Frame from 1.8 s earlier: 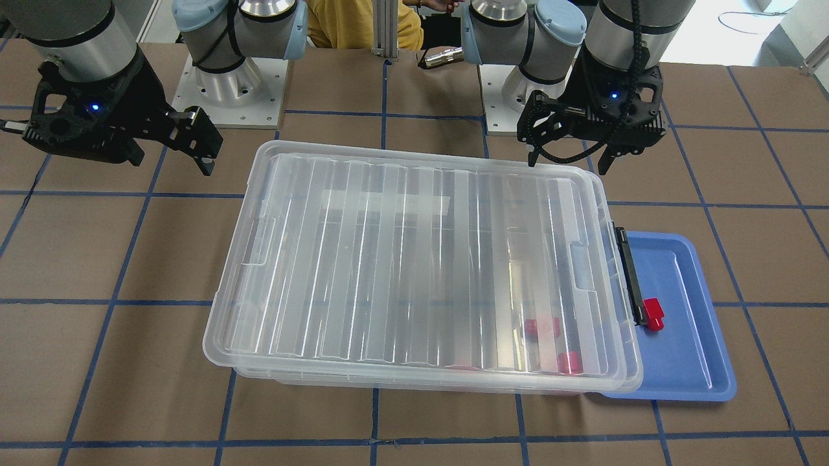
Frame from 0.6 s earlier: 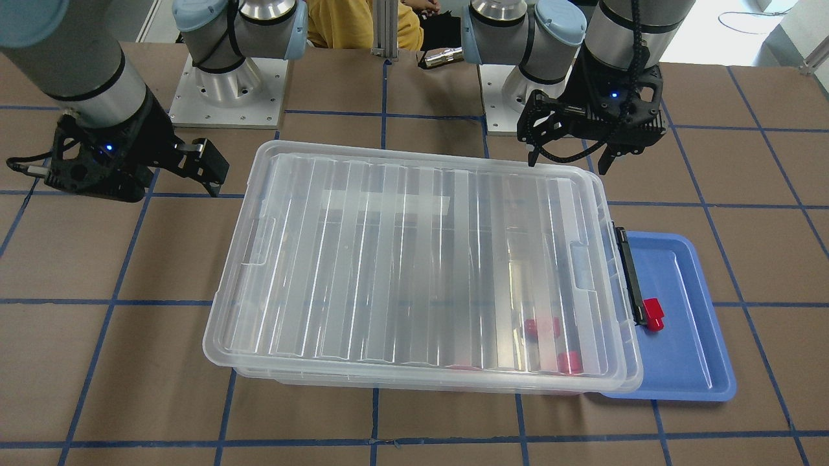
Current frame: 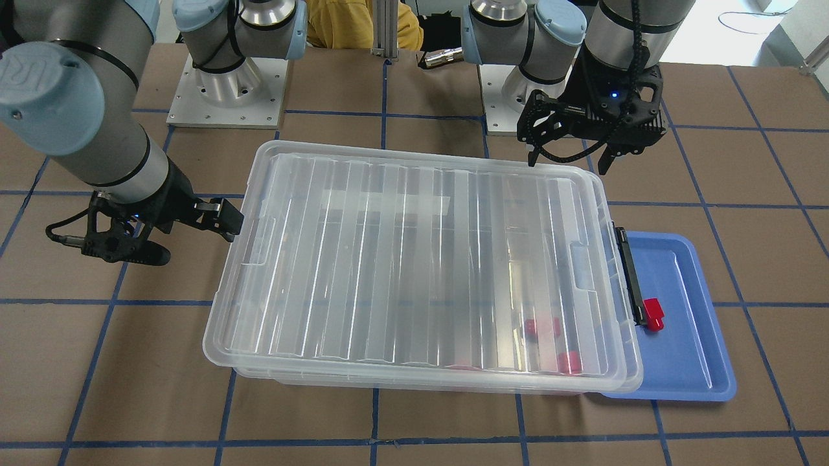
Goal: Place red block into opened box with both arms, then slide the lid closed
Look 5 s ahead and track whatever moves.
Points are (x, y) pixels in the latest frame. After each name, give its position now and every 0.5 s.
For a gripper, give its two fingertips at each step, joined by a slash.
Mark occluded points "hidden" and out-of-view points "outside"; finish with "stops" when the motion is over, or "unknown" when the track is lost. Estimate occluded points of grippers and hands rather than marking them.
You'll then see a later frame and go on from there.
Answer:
clear plastic lid: (420, 263) (420, 263) (420, 263) (412, 262) (402, 262) (391, 262) (366, 260) (334, 258) (313, 257) (302, 257) (297, 256)
robot's right gripper: (229, 234)/(172, 226) (239, 246)/(185, 238) (246, 247)/(192, 241) (242, 248)/(188, 241) (239, 249)/(184, 245) (224, 252)/(169, 250) (190, 255)/(134, 253) (154, 255)/(97, 253) (133, 253)/(75, 252) (121, 252)/(63, 251) (120, 250)/(61, 249)

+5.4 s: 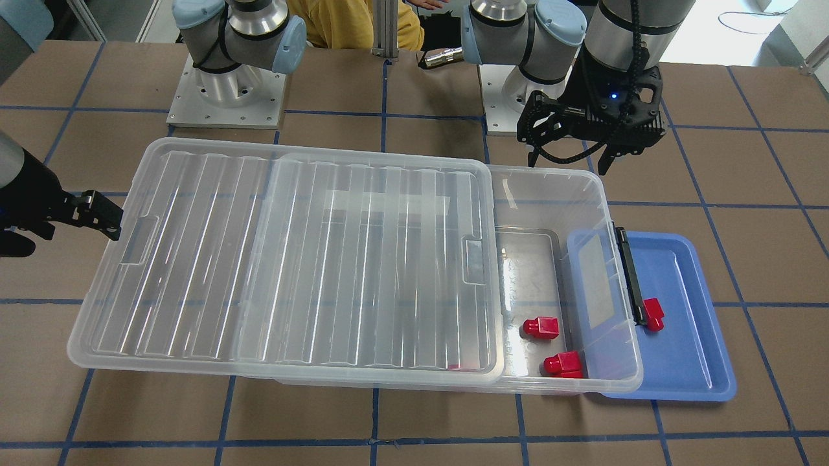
red block: (653, 313) (653, 313) (653, 313) (653, 313) (653, 313) (653, 313) (653, 313) (653, 313) (664, 300) (674, 287) (662, 276)
robot's left gripper: (596, 171)/(533, 164) (600, 171)/(537, 163) (662, 193)/(603, 182) (703, 232)/(653, 219) (723, 281)/(677, 275) (702, 298)/(661, 299) (680, 299)/(643, 303) (668, 300)/(633, 306) (657, 305)/(640, 308) (681, 293)/(668, 295) (660, 259)/(642, 260)
robot's right gripper: (115, 234)/(53, 233) (116, 183)/(50, 180) (157, 186)/(93, 180) (176, 184)/(113, 177) (195, 173)/(130, 168) stops

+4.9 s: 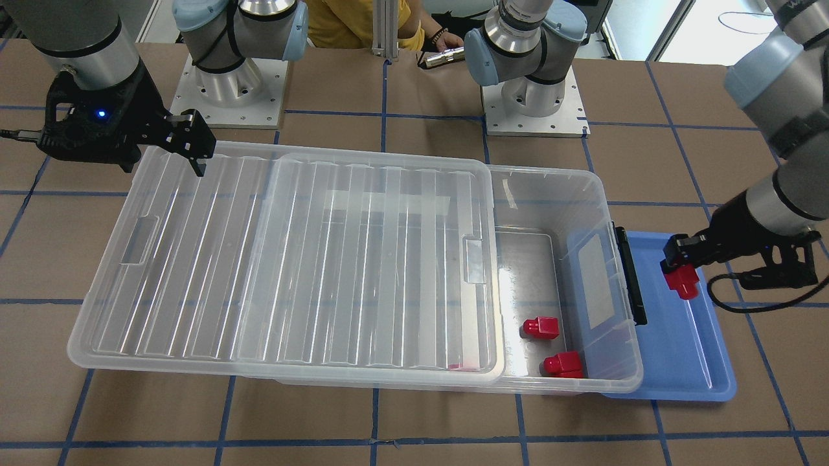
red block: (681, 278) (613, 271) (547, 264) (536, 269) (532, 273) stops
robot's left gripper: (678, 269)/(661, 270) (587, 242)/(568, 242) (553, 253)/(535, 252) (541, 258)/(525, 258) (536, 263)/(520, 263) (534, 266)/(519, 266) (535, 265)/(518, 264) (556, 265)/(523, 266) (575, 246)/(527, 249) (590, 199)/(534, 200) (600, 166)/(538, 165)

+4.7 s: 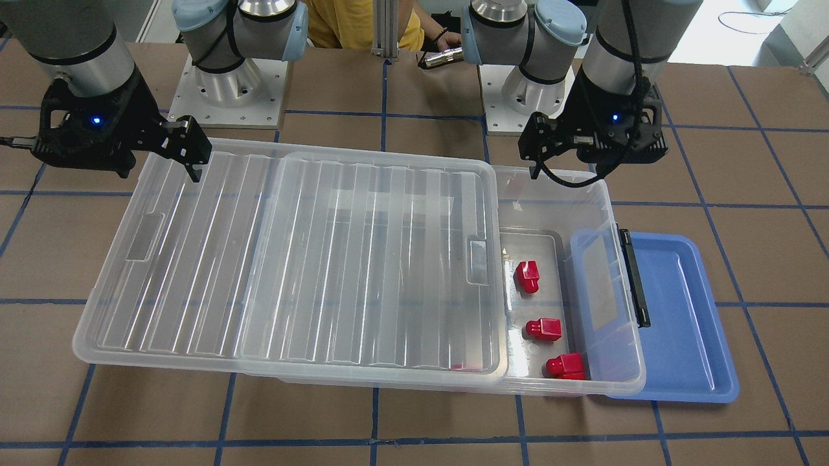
clear plastic lid: (301, 255) (301, 255) (301, 255) (301, 255) (301, 255) (307, 255) (315, 256) (327, 257) (347, 258) (374, 260) (404, 262)
robot's right gripper: (196, 177)/(130, 173) (175, 189)/(112, 183) (111, 208)/(48, 204) (86, 221)/(23, 220) (95, 225)/(37, 224) (107, 229)/(50, 229) (121, 230)/(64, 232) (143, 232)/(86, 236) (160, 234)/(102, 240) (183, 238)/(125, 243) (219, 247)/(161, 252)

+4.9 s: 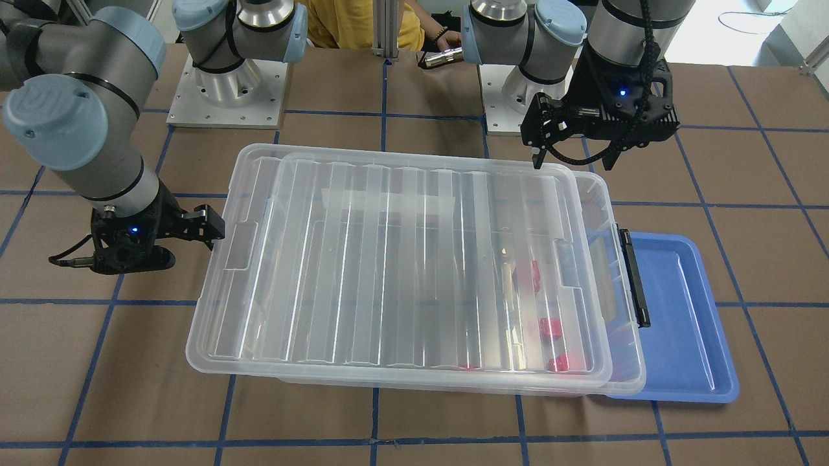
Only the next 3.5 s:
clear plastic lid: (402, 261) (412, 262) (418, 263) stops
robot's right gripper: (211, 246)/(153, 251) (227, 247)/(169, 253) (227, 248)/(170, 254) (214, 249)/(154, 254) (199, 221)/(134, 225) (204, 206)/(139, 205) (210, 181)/(148, 176) (209, 168)/(145, 162)

